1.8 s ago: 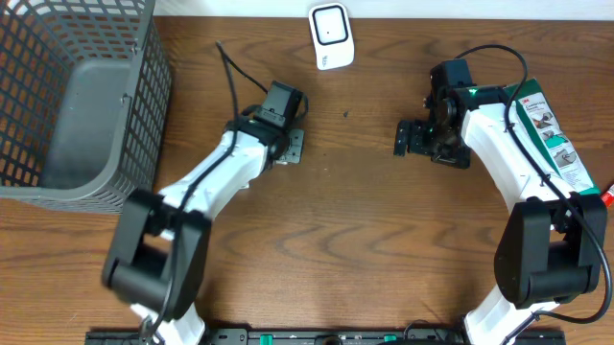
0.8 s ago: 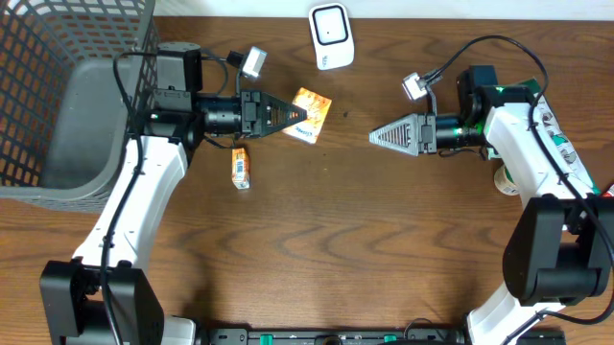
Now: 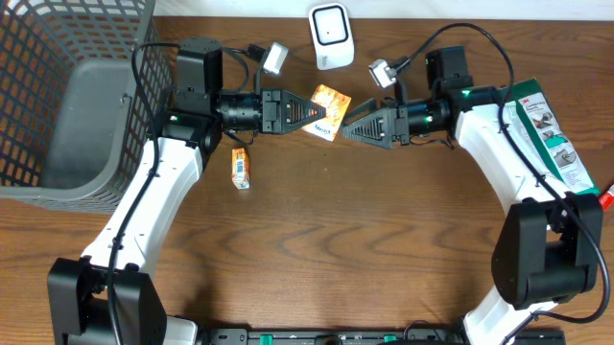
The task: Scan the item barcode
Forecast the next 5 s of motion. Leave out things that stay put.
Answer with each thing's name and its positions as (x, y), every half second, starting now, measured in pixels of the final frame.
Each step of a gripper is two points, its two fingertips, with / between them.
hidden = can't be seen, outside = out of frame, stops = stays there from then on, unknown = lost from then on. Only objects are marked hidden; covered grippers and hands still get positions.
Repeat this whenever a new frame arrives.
orange tissue pack: (326, 112) (326, 112) (327, 112) (328, 113) (328, 114) (329, 122) (366, 131) (397, 131) (387, 100) (364, 59) hidden
robot's left gripper: (323, 111)/(324, 111) (323, 111)/(324, 111) (324, 111)/(326, 111) (325, 112)/(326, 111) (325, 112)/(327, 111) (321, 106)/(331, 106) (269, 94)/(287, 87) (200, 105)/(228, 96) (174, 108)/(215, 96) stops
robot's right gripper: (342, 132)/(337, 125) (337, 128)/(332, 118) (333, 120)/(329, 113) (329, 119)/(327, 115) (328, 119)/(328, 117) (326, 123)/(326, 123) (366, 151)/(368, 152) (404, 120)/(407, 120) (387, 90)/(391, 90) (362, 48)/(365, 48) (354, 18)/(356, 18)

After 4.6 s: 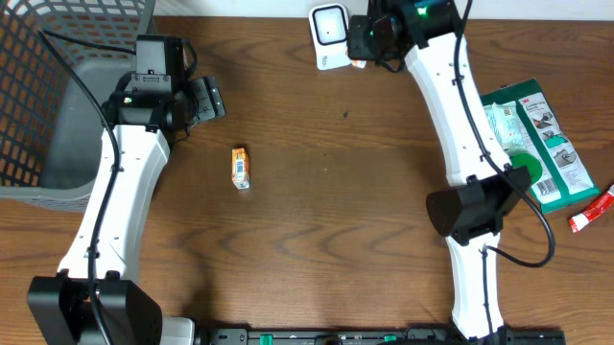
orange tissue pack: (360, 52) hidden hidden hidden hidden hidden (387, 71) (408, 87) (443, 115) (479, 142) (467, 144)
robot's right gripper: (360, 44)/(363, 44) (354, 15)/(357, 15) (338, 32)/(341, 33) (335, 38)/(337, 38) (337, 31)/(340, 31) (339, 34)/(341, 34) (366, 59)/(369, 58) (426, 91)/(429, 91) (476, 126)/(483, 126) (474, 132)/(524, 132) (431, 117)/(471, 127)

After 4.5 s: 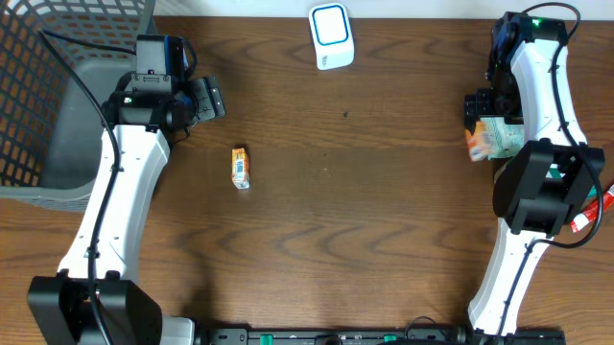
orange tissue pack: (479, 142) (467, 144) (456, 147) stops
robot's left gripper: (173, 108)/(214, 96) (173, 108)/(214, 96) (173, 108)/(214, 96) (173, 108)/(214, 96) (170, 109)/(211, 96) (162, 111)/(203, 99) (160, 112)/(202, 100) (158, 115)/(200, 103) (158, 117)/(199, 106) (171, 111)/(212, 100) (171, 111)/(213, 100)
robot's right gripper: (474, 132)/(524, 132) (431, 117)/(471, 127) (332, 121)/(366, 121) (237, 162)/(269, 154) (234, 156)/(256, 154) (232, 156)/(252, 155) (231, 158)/(249, 158) (231, 160)/(247, 160) (236, 161)/(242, 161) (274, 171)/(274, 171) (266, 167)/(303, 161)

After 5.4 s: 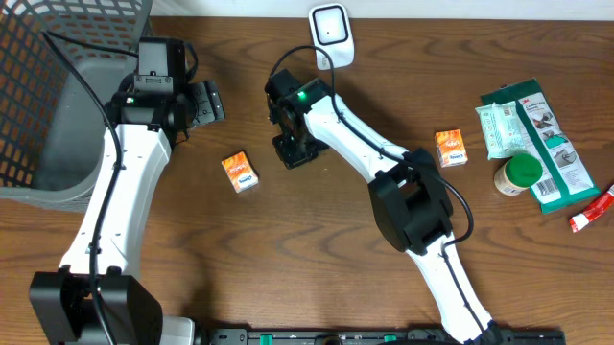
robot's right gripper: (295, 162)/(295, 162) (286, 165)/(286, 165) (290, 160)/(290, 160) (275, 170)/(285, 163) (221, 190)/(239, 171) (224, 190)/(239, 172) (234, 185)/(252, 166) (276, 180)/(298, 162) (256, 173)/(281, 156) (214, 170)/(240, 150) (225, 175)/(248, 159)

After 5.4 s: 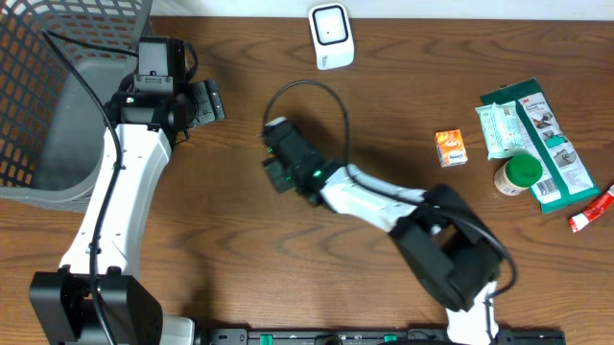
orange tissue pack: hidden (343, 161) hidden hidden hidden hidden hidden hidden hidden (306, 148) (309, 84)
robot's right gripper: (269, 166)/(288, 156) (319, 156)/(345, 145) (326, 159)/(350, 137) (330, 179)/(343, 157) (331, 177)/(341, 160) (334, 175)/(339, 164) (336, 177)/(342, 166) (333, 179)/(341, 164) (337, 170)/(337, 170) (311, 171)/(311, 171) (304, 84)/(304, 84)

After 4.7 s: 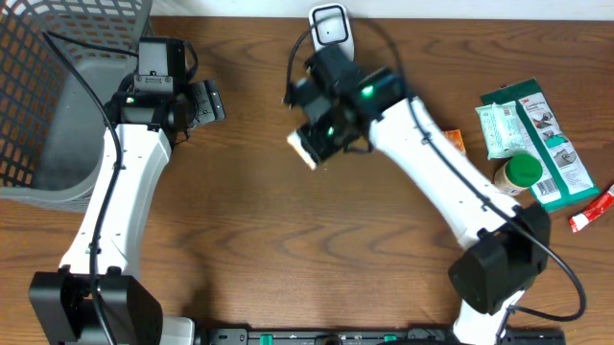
orange tissue pack: (306, 148) (311, 41) (319, 15) (328, 9) (335, 13) (327, 18) (345, 15) (411, 72) (452, 130) (456, 142) (455, 142)
robot's right gripper: (306, 144)/(306, 144) (312, 32)/(312, 32) outside (340, 9)/(340, 9) (340, 18)/(340, 18) (334, 20)/(334, 20) (344, 19)/(344, 19) (412, 75)/(412, 75) (455, 121)/(455, 121) (444, 142)/(489, 131) (422, 136)/(466, 125)

